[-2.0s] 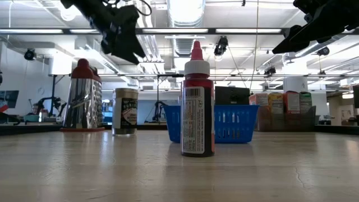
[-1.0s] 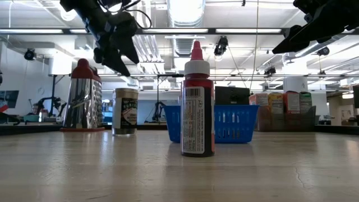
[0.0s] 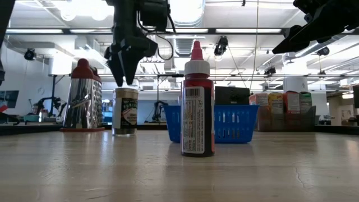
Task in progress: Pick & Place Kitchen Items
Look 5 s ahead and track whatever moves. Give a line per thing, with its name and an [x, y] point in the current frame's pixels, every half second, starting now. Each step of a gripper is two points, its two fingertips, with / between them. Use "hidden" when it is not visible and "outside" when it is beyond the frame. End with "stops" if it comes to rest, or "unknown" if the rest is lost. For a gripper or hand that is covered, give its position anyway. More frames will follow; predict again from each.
spice jar with dark label: [125, 112] [125, 112] [125, 112] [125, 112] [126, 112] [121, 104] [114, 95] [108, 85] [49, 43] [9, 27] hidden
robot's left gripper: [119, 84]/[128, 83] [121, 89]/[131, 88] [120, 98]/[130, 97] [120, 102]/[128, 102] [122, 102]/[128, 102] [121, 102]/[128, 102] [126, 102]/[131, 101] [107, 81]/[109, 76] [60, 42]/[61, 28] [4, 19]/[1, 0] outside

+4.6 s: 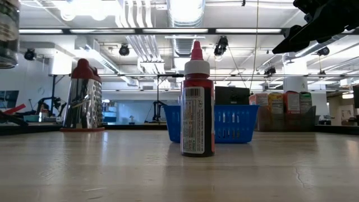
robot's left gripper: outside outside outside outside outside outside outside outside [37, 56]/[36, 35] [97, 30]/[97, 15] [129, 27]/[116, 8]

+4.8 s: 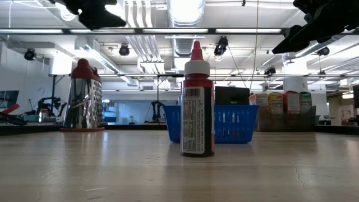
robot's left gripper: [124, 23]/[117, 5] [122, 52]/[109, 39] [117, 63]/[103, 55] [117, 64]/[103, 55] [117, 64]/[103, 55] [117, 64]/[103, 55] [117, 65]/[102, 56] [117, 65]/[102, 57] [117, 65]/[102, 57] [116, 68]/[101, 60] [116, 69]/[101, 62]
robot's right gripper: [290, 44]/[273, 53] [290, 44]/[273, 53] [289, 42]/[272, 52] [268, 5]/[258, 26] outside/[234, 2] outside/[213, 1] outside outside/[223, 3] outside/[220, 4] [221, 16]/[211, 37] [209, 39]/[201, 59]

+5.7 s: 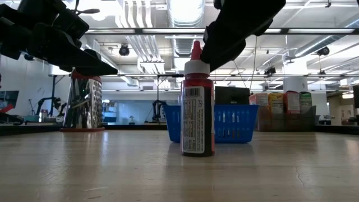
red food coloring bottle: [197, 104] [197, 104] [198, 104] [199, 105] [203, 103] [221, 81] [227, 52] [225, 49] [225, 69] [228, 94] [230, 109]
robot's right gripper: [204, 60]/[198, 76] [196, 59]/[193, 72] [192, 71]/[190, 80] [190, 72]/[189, 77] [195, 73]/[193, 78] [215, 57]/[211, 63] [229, 24]/[225, 31] [221, 32]/[219, 37] [225, 53]/[223, 56] [222, 76]/[220, 79] [225, 92]/[223, 94]

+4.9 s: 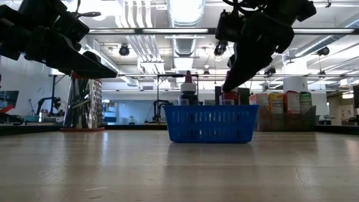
robot's right gripper: [224, 91]/[223, 94] [225, 91]/[224, 94] [225, 90]/[224, 95] [235, 67]/[230, 76] outside/[250, 15] [271, 13]/[264, 28] [281, 48]/[276, 56] [285, 55]/[281, 62] [288, 56]/[281, 63] [289, 53]/[279, 63] [294, 58]/[279, 69]

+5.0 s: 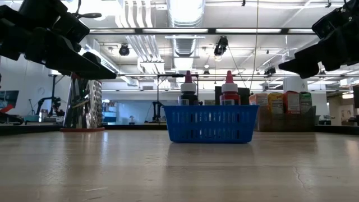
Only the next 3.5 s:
robot's left gripper: [114, 74]/[99, 68] [113, 57]/[98, 47] [102, 46]/[85, 33] [94, 57]/[75, 45] [94, 60]/[75, 48] stops

